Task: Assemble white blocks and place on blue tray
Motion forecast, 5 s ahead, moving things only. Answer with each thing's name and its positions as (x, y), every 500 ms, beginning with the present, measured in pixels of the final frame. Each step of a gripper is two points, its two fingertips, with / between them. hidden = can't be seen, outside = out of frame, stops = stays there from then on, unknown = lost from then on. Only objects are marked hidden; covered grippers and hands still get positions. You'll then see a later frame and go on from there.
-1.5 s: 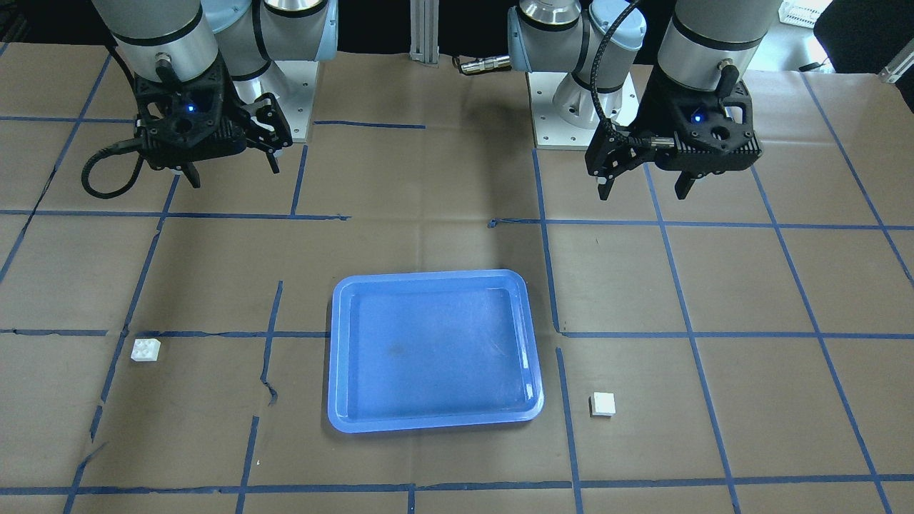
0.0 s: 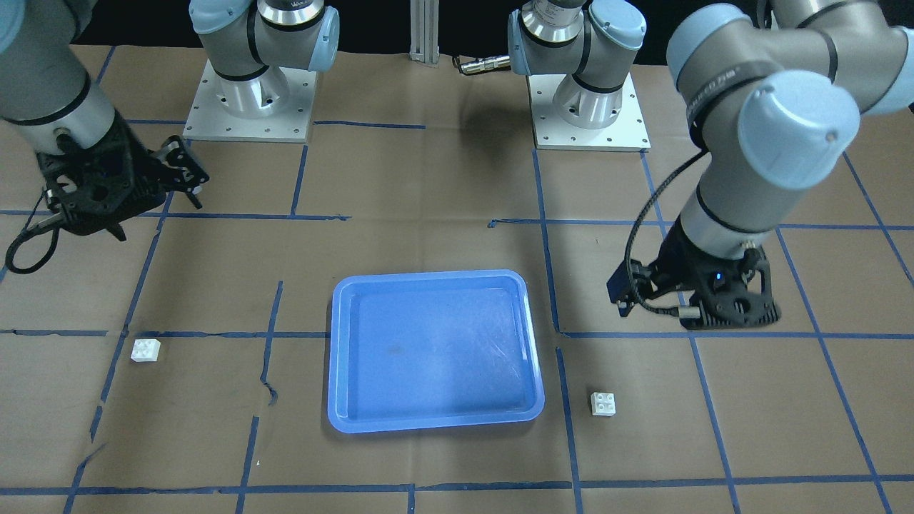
white studded block: (603, 404) (603, 404) (603, 404) (602, 399) (601, 390) hidden hidden (450, 338) stops
white studded block: (144, 350) (144, 350) (144, 350) (144, 350) (144, 350) (144, 350) (144, 350) (144, 350) (144, 350) (142, 351) (170, 346)
robot's left gripper: (687, 303)/(622, 306) (654, 402)/(597, 402) (631, 402)/(579, 399) (617, 405)/(592, 402) (610, 390)/(589, 387) (516, 352)/(495, 351) (468, 336)/(451, 326) (453, 345)/(449, 327) (449, 353)/(447, 332) (453, 360)/(450, 314) (499, 296)/(483, 243)
robot's right gripper: (198, 206)/(128, 234) (132, 249)/(82, 304) (116, 283)/(93, 344) (120, 317)/(98, 375) (134, 333)/(120, 387) (140, 320)/(128, 371) (146, 317)/(135, 367) (145, 325)/(135, 367) (147, 331)/(139, 362) (143, 341)/(138, 360) (145, 340)/(138, 360)

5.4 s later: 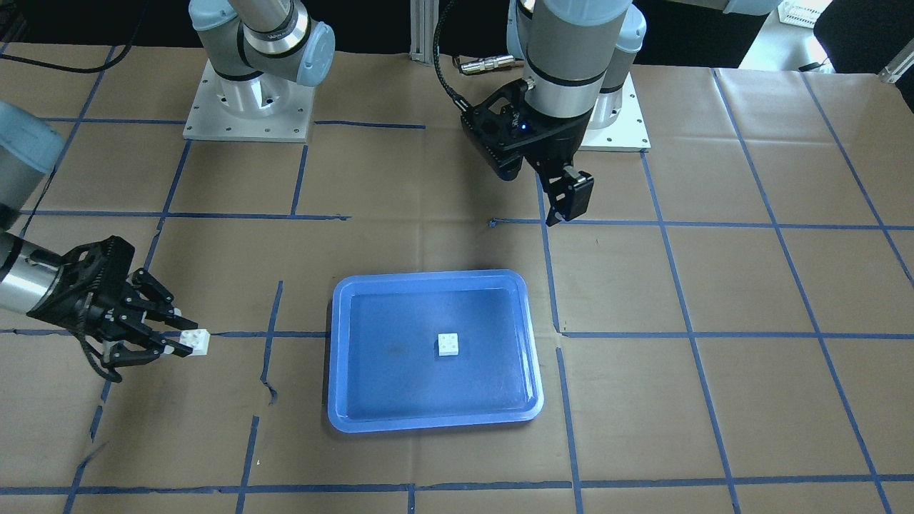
white studded block: (194, 341) (290, 337) (353, 342) (399, 351) (419, 351) (423, 347) (428, 343) stops
robot's left gripper: (554, 223)/(515, 178) (625, 200)/(558, 181) (656, 190)/(586, 188) stops
robot's right gripper: (200, 331)/(196, 352) (291, 328)/(288, 350) (370, 332)/(369, 353) (413, 344)/(411, 364) (424, 342)/(422, 361) (426, 336)/(425, 354) stops

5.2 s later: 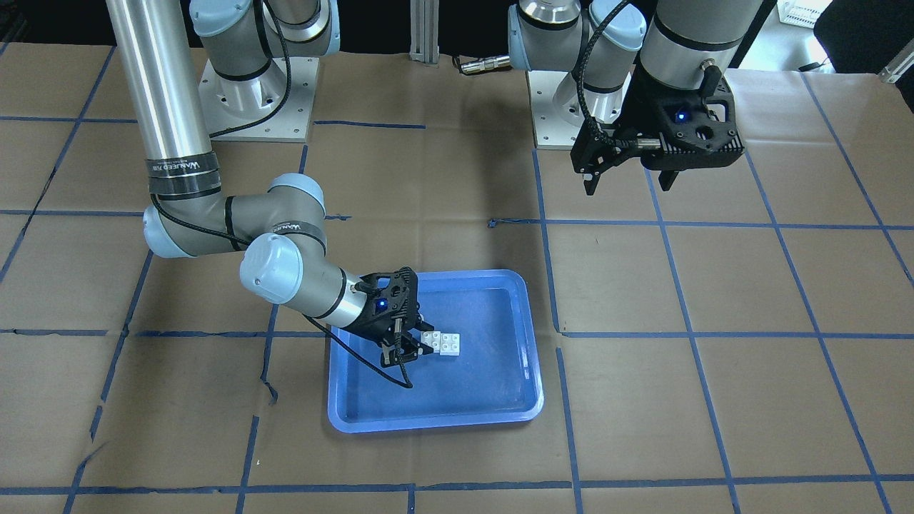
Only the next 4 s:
robot's right gripper: (430, 332)/(430, 350) (431, 333)/(430, 351) (432, 333)/(431, 352) (431, 328)/(429, 356) (431, 326)/(427, 360) (412, 320)/(396, 373) (366, 302)/(332, 353) (286, 270)/(222, 303) (262, 221)/(188, 231)

